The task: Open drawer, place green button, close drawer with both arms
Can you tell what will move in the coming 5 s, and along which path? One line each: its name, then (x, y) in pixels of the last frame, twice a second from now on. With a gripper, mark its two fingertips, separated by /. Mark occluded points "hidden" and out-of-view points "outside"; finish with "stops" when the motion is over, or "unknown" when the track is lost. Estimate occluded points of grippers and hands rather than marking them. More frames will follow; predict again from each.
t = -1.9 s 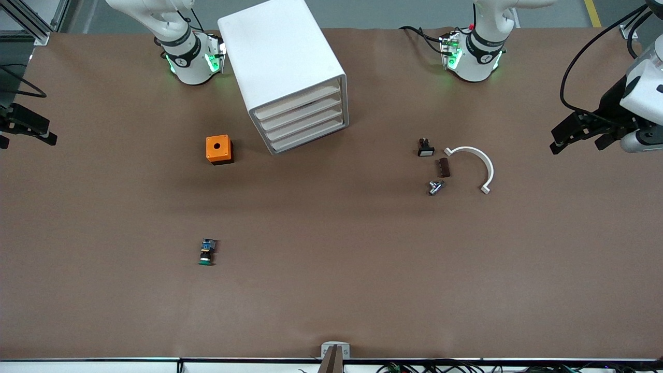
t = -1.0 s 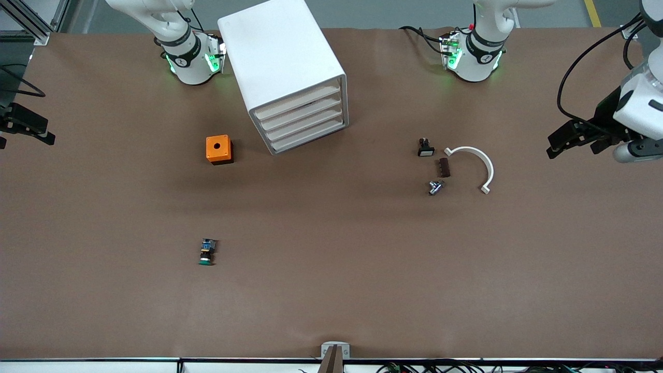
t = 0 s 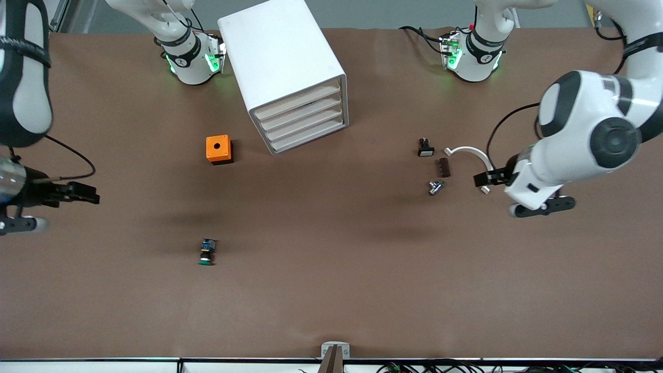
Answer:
green push button: (208, 252) (208, 252) (208, 252) (208, 252) (208, 252) (208, 252) (208, 249) (200, 243) (202, 233) (215, 223) (239, 213)
white cabinet drawer: (294, 106) (294, 106) (294, 106) (294, 106) (294, 106) (294, 106) (294, 106) (294, 106) (294, 106) (295, 108) (303, 122)
robot's left gripper: (478, 183)/(512, 177) (416, 188)/(444, 172) (367, 187)/(382, 160) (342, 175)/(346, 148) (329, 157)/(329, 135) (324, 144)/(323, 130) (321, 135)/(319, 124) (316, 124)/(314, 115) (313, 112)/(312, 107) (315, 114)/(314, 112) (324, 131)/(324, 129)
robot's right gripper: (60, 204)/(97, 201) (120, 238)/(153, 235) (169, 250)/(199, 250) (184, 250)/(212, 250) (192, 246)/(218, 247) (200, 246)/(218, 247) (205, 243)/(214, 244) (199, 234)/(208, 237) (204, 222)/(214, 226) (218, 215)/(227, 221) (242, 205)/(251, 212)

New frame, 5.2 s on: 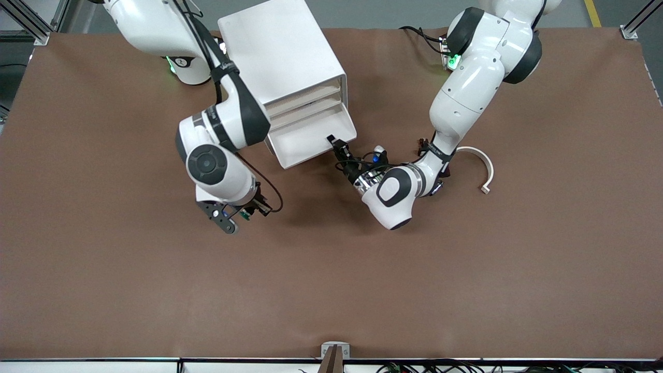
green push button: (250, 208) (282, 180) (304, 162) (313, 155) (318, 150) stops
robot's left gripper: (329, 138)/(328, 136) (334, 145)/(334, 143) (336, 162)/(340, 147) (347, 183)/(360, 158) (359, 203)/(377, 181) (366, 218)/(385, 196) stops
robot's right gripper: (255, 198)/(263, 205) (287, 171)/(294, 180) (308, 155)/(313, 164) (317, 149)/(322, 158) (322, 145)/(326, 153) (325, 143)/(328, 152) (324, 143)/(327, 152) (316, 134)/(328, 158) (274, 157)/(298, 177) (186, 192)/(219, 201) (87, 188)/(124, 188)

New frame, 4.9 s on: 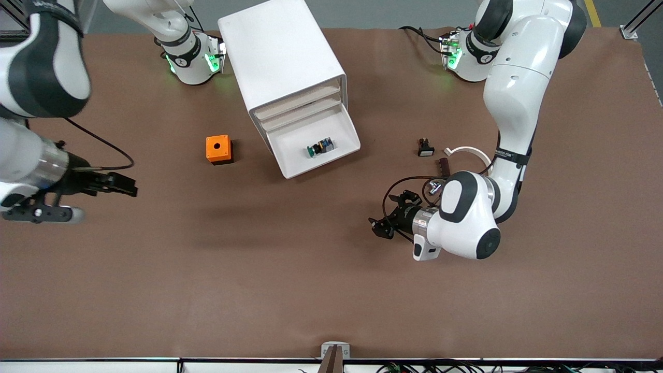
white cabinet drawer: (311, 138) (311, 138) (311, 138) (311, 138) (311, 138) (311, 138) (311, 138) (306, 129) (298, 113) (294, 106) (294, 106)
robot's left gripper: (370, 220)/(389, 198) (370, 224)/(390, 204) (358, 223)/(379, 205) (338, 209)/(360, 192) (313, 186)/(337, 172) (307, 176)/(331, 162) (308, 185)/(332, 172) (301, 172)/(324, 160) (289, 156)/(311, 143) (282, 147)/(303, 132) (285, 151)/(305, 136)
robot's right gripper: (96, 191)/(133, 192) (56, 180)/(98, 180) (48, 179)/(91, 178) (24, 178)/(67, 175) (31, 179)/(73, 175) (36, 171)/(79, 166) (33, 167)/(76, 161) (25, 148)/(69, 143) (29, 138)/(72, 134) stops

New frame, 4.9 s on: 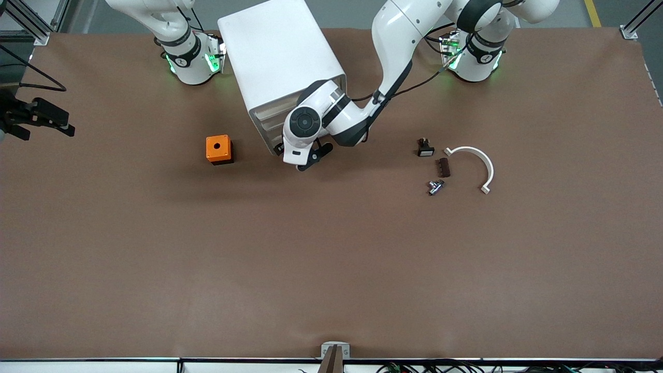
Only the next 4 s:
robot's left gripper: (283, 147)/(304, 132) (307, 183)/(329, 165) (375, 193)/(403, 175) (455, 176)/(489, 165) (525, 151)/(561, 148) (571, 125)/(606, 124) (555, 129)/(594, 128) (576, 129)/(617, 128) (576, 136)/(618, 136)

